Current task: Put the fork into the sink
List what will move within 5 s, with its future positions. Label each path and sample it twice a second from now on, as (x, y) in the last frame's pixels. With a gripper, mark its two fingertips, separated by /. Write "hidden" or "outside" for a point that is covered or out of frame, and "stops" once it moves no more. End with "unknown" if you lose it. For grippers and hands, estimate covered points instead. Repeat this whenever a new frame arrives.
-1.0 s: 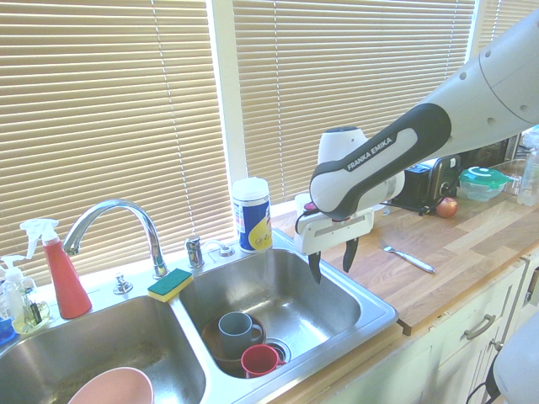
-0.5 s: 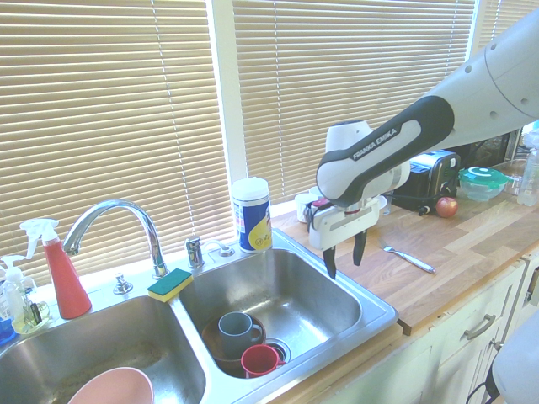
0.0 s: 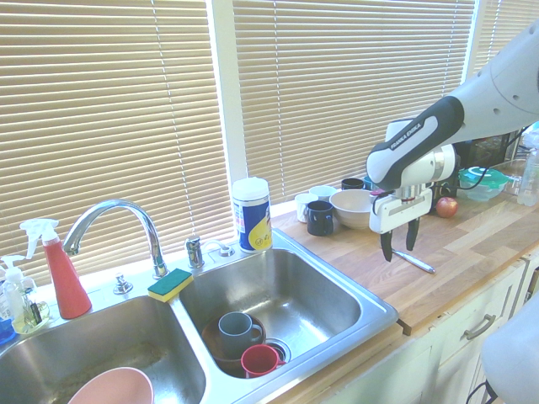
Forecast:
silver fork: (409, 258) (409, 258) (408, 259) (406, 260) (403, 261) (394, 242) (325, 237) (273, 276) (266, 309) (267, 323) (269, 334)
robot gripper: (389, 261)/(409, 250) (394, 265)/(416, 256) (397, 266)/(415, 258) (400, 265)/(411, 260) (402, 264)/(408, 262) (394, 246)/(399, 243) (325, 240)/(330, 238) (273, 281)/(278, 276) (265, 313)/(271, 310) (266, 324)/(273, 321) (267, 333)/(276, 329)

